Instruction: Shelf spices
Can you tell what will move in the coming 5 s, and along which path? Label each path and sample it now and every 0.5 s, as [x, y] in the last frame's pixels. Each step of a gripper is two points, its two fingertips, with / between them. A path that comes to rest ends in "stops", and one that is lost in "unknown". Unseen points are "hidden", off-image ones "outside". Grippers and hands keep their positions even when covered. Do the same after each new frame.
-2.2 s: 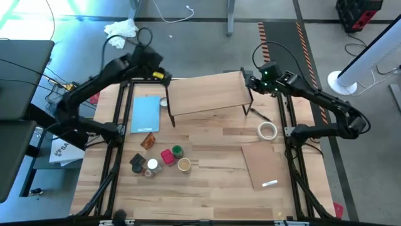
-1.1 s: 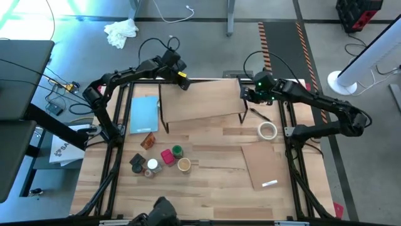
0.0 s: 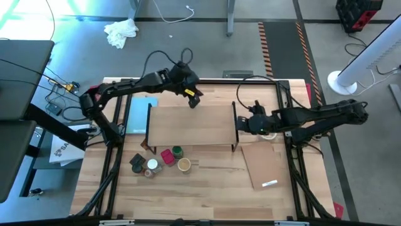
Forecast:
paper cup: [184, 165] [184, 165] [184, 165] [184, 165] [184, 165] hidden hidden [195, 171] [209, 178] [234, 190] [234, 190]
robot's left gripper: [202, 94]/[202, 94] [176, 95]/[176, 95] [152, 127]/[152, 127] [149, 128]/[149, 128] [139, 132]/[139, 132] [136, 127]/[136, 127] [141, 123]/[141, 123] [142, 122]/[142, 122] [141, 123]/[141, 123] [142, 125]/[142, 125] [135, 160]/[135, 160]
robot's right gripper: [239, 127]/[239, 127] [244, 108]/[244, 108] [229, 115]/[229, 115] [198, 146]/[198, 146] [175, 166]/[177, 158] [173, 176]/[174, 166] [174, 163]/[174, 163] [181, 161]/[181, 161] [206, 174]/[206, 174] [190, 172]/[190, 172] [188, 155]/[188, 155]

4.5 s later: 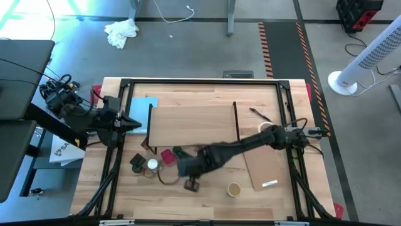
white-lidded spice jar: [154, 166] [154, 166] [154, 166] [155, 166] [161, 172] [169, 180] [174, 186] [176, 191] stops
robot's left gripper: [142, 125]/[142, 125] [135, 160]/[135, 160] [143, 162]/[143, 162] [148, 160]/[148, 160] [155, 166]/[155, 166] [166, 179]/[166, 179] [171, 180]/[171, 180] [168, 182]/[168, 182] [163, 175]/[163, 175] [162, 185]/[162, 185] [156, 193]/[156, 193]
robot's right gripper: [190, 172]/[190, 172] [188, 155]/[188, 155] [197, 149]/[197, 149] [203, 141]/[203, 141] stops

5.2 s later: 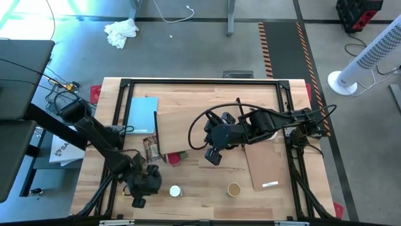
paper cup: [234, 190] [234, 190] [234, 190] [234, 190] [234, 190] [234, 190] [236, 191] [244, 197] stops
white-lidded spice jar: [176, 191] [178, 192] [204, 187] [210, 186] [214, 185] [217, 185] [224, 184] [237, 184] stops
robot's left gripper: [157, 193]/[157, 193] [173, 196]/[173, 196] [198, 187]/[198, 187] [189, 176]/[189, 176] [156, 138]/[156, 138] [162, 144]/[162, 144] [171, 157]/[171, 157] [171, 160]/[171, 160] [165, 148]/[166, 149] [140, 138]/[143, 147] [143, 139]/[146, 149]
robot's right gripper: [206, 140]/[206, 140] [206, 141]/[206, 141] [207, 144]/[207, 144] [208, 150]/[208, 150] [196, 179]/[196, 179] [205, 189]/[205, 189] [211, 187]/[211, 187] [224, 181]/[224, 181] [215, 171]/[215, 171] [213, 169]/[213, 169] [211, 162]/[211, 162]

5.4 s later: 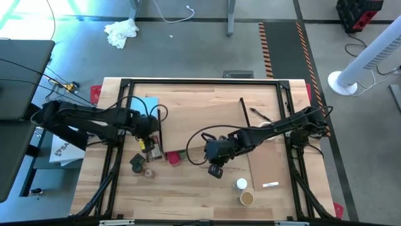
wooden shelf with black legs: [204, 127] [209, 126] [211, 125] stops
robot's left gripper: [149, 135]/[152, 144] [161, 128]/[164, 137] [156, 125]/[159, 135] [146, 131]/[147, 141] [153, 134]/[156, 143] [150, 135]/[153, 144] [152, 132]/[156, 141] [139, 129]/[145, 137] [143, 138]/[148, 145] [148, 138]/[152, 146] [151, 138]/[151, 139]
robot's right gripper: [210, 162]/[210, 162] [209, 160]/[209, 160] [207, 160]/[207, 160] [207, 160]/[207, 160] [206, 158]/[206, 158] stops

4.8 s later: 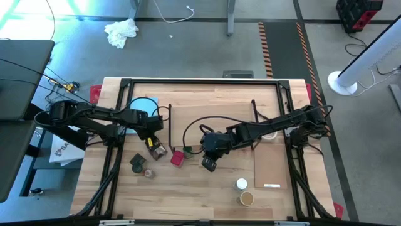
brown spice box: [156, 148] [152, 139] [141, 106] [158, 92] [183, 84] [192, 86] [199, 90] [217, 89] [229, 121] [241, 154] hidden
robot's left gripper: [150, 140]/[152, 143] [147, 132]/[148, 133] [138, 108]/[138, 108] [162, 83]/[162, 84] [182, 80]/[183, 81] [187, 84]/[187, 84] [193, 86]/[193, 87] [175, 79]/[177, 82] [155, 72]/[158, 75] [158, 74]/[160, 77] [158, 76]/[160, 79]
robot's right gripper: [204, 157]/[204, 157] [200, 159]/[200, 159] [190, 145]/[190, 145] [196, 109]/[196, 109] [198, 101]/[204, 92] [199, 100]/[206, 89] [202, 96]/[205, 91] [224, 91]/[224, 91] [231, 139]/[231, 139] [244, 149]/[244, 149] [263, 176]/[263, 176]

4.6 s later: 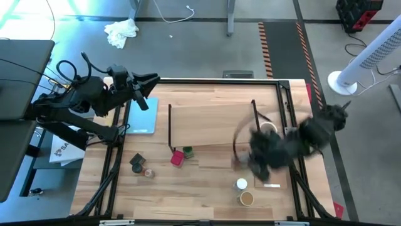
brown spice box: [243, 160] hidden hidden hidden hidden hidden hidden [252, 166] stops
robot's left gripper: [157, 74]/[160, 77] [157, 76]/[160, 79] [157, 77]/[160, 80] [157, 77]/[160, 80] [156, 76]/[159, 79] [156, 77]/[159, 80] [153, 76]/[157, 80] [154, 77]/[157, 81] [155, 79]/[158, 83] [171, 125]/[171, 126] [183, 166]/[183, 166]
robot's right gripper: [248, 157]/[248, 157] [267, 180]/[267, 180] [263, 177]/[263, 177] [253, 167]/[253, 167] [251, 167]/[252, 166] [249, 167]/[252, 165] [256, 162]/[259, 159] [252, 151]/[256, 148] [227, 157]/[228, 157] [208, 151]/[208, 151] [215, 153]/[215, 153]

